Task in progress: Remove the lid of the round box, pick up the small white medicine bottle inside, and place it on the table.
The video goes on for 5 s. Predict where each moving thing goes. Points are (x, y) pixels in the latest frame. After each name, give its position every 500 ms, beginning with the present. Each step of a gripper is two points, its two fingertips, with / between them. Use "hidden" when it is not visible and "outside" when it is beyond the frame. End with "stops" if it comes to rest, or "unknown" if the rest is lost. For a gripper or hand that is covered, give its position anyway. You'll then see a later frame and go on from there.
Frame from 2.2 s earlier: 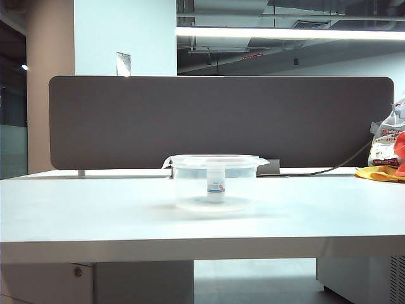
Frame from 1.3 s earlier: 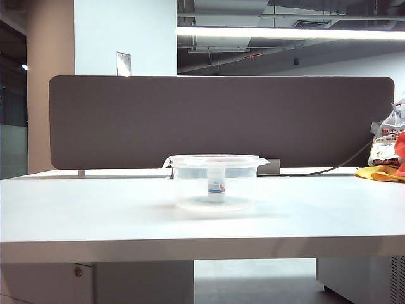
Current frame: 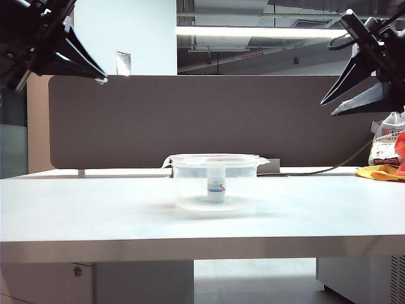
clear round lid: (215, 160) (215, 160) (215, 160) (215, 160) (215, 160) (214, 159) (211, 156) (203, 147) (203, 137) (210, 112) (236, 98)
clear round box: (215, 185) (215, 185) (215, 185) (215, 185) (215, 185) (214, 185) (211, 185) (204, 185) (212, 184) (235, 184) (248, 184)
small white medicine bottle: (216, 184) (216, 184) (216, 184) (216, 184) (216, 184) (215, 183) (212, 183) (207, 183) (214, 183) (238, 184) (252, 184)
robot's left gripper: (103, 78)/(103, 78) (125, 56)/(125, 56) (135, 102)/(139, 97) (144, 132)/(153, 123) (149, 127)/(157, 118) (151, 124)/(159, 114) (151, 124)/(159, 115) (151, 125)/(158, 115) (150, 126)/(158, 116) (149, 127)/(157, 118) (147, 130)/(155, 121)
robot's right gripper: (322, 102)/(332, 113) (300, 106)/(309, 117) (276, 136)/(299, 169) (267, 140)/(282, 165) (256, 136)/(269, 162) (252, 143)/(263, 165) (253, 152)/(258, 162) (254, 151)/(255, 154) (246, 117)/(247, 120) (240, 63)/(240, 66) (240, 42)/(240, 45)

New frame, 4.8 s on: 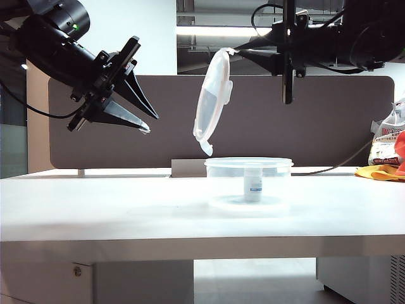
clear round lid: (213, 98) (262, 98) (307, 111) (349, 135) (371, 151) (365, 166) (361, 198) stops
robot's left gripper: (148, 129)/(156, 120) (147, 130)/(155, 121) (146, 131)/(155, 122) (147, 131)/(155, 122) (162, 116)/(170, 107) (165, 103)/(173, 94) (165, 103)/(173, 95) (200, 108)/(209, 101) (220, 131)/(229, 125) (228, 146)/(243, 137) (239, 160)/(257, 151)
robot's right gripper: (235, 49)/(236, 52) (272, 48)/(272, 51) (327, 65)/(327, 68) (364, 87)/(364, 90) (385, 105)/(386, 108) (370, 105)/(375, 117) (359, 100)/(368, 121) (354, 81)/(355, 83) (340, 46)/(341, 47) (331, 43)/(333, 45) (332, 42)/(334, 44)

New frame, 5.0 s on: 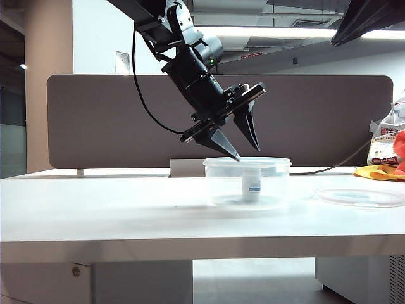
clear round box: (248, 184) (248, 184) (248, 184) (248, 184) (248, 184) (248, 184) (244, 183) (234, 181) (223, 181) (220, 184) (220, 184)
small white medicine bottle: (252, 184) (252, 184) (252, 184) (253, 183) (246, 187) (240, 188) (239, 187) (234, 183) (220, 185) (218, 188) (217, 189)
robot's left gripper: (239, 159)/(257, 151) (238, 167)/(268, 158) (242, 172)/(271, 165) (244, 178)/(263, 175) (245, 176)/(261, 174) (240, 175)/(265, 172) (231, 177)/(256, 176) (225, 184)/(250, 183) (207, 190)/(232, 190) (209, 175)/(236, 175) (213, 166)/(238, 166)

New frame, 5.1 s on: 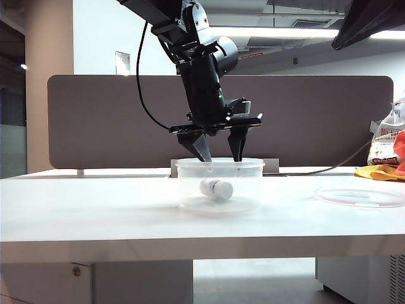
clear round box: (220, 184) (220, 184) (220, 184) (220, 184) (220, 184) (220, 184) (220, 184) (222, 184) (229, 182) (236, 176) (234, 182)
small white medicine bottle: (216, 189) (218, 189) (218, 189) (218, 189) (217, 189) (217, 189) (219, 189) (219, 189) (223, 187) (236, 183) (252, 187)
robot's left gripper: (211, 168)/(237, 168) (204, 174)/(231, 175) (204, 139)/(231, 137) (187, 96)/(213, 93) (164, 50)/(191, 45) (143, 22)/(170, 15) outside outside outside outside outside
robot's right gripper: (333, 45)/(335, 47) (324, 52)/(326, 54) (316, 60)/(319, 61) (294, 73)/(296, 74) (261, 99)/(263, 99) (225, 131)/(226, 132) (216, 150)/(234, 157) (210, 172)/(229, 178) (213, 176)/(233, 181) (221, 184)/(242, 189) (205, 168)/(226, 172)

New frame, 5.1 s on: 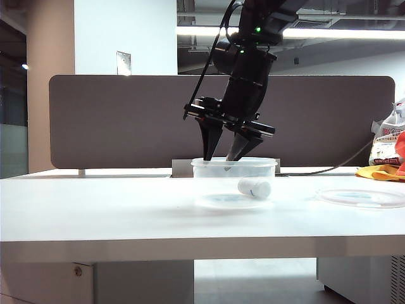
clear round box: (234, 183) (231, 184) (236, 186) (237, 187) (237, 187) (245, 186) (252, 187) stops
small white medicine bottle: (254, 187) (250, 189) (250, 191) (251, 191) (251, 191) (254, 192) (256, 190) (253, 181) (255, 152) (275, 148) (296, 143)
robot's right gripper: (205, 166)/(226, 170) (222, 176)/(243, 179) (232, 180)/(255, 184) (232, 176)/(251, 175) (234, 175)/(252, 172) (246, 201)/(268, 195) (253, 200)/(267, 197) (249, 193)/(262, 190) (242, 154)/(256, 153) (270, 155)/(283, 152) (290, 150)/(304, 147)

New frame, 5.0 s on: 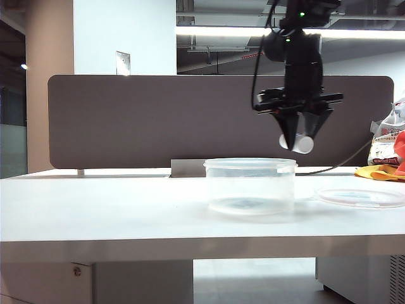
small white medicine bottle: (296, 143) (312, 141) (322, 139) (322, 139) (328, 139) (336, 141) (342, 162) (342, 166) (343, 168) (339, 187) (341, 188)
robot's right gripper: (290, 150)/(304, 147) (308, 149)/(322, 147) (321, 145)/(335, 143) (317, 145)/(331, 144) (336, 145)/(351, 144) (330, 146)/(345, 145) (337, 167)/(351, 167) (338, 172)/(353, 171) (338, 174)/(353, 173) (329, 176)/(358, 176) (309, 146)/(311, 146)

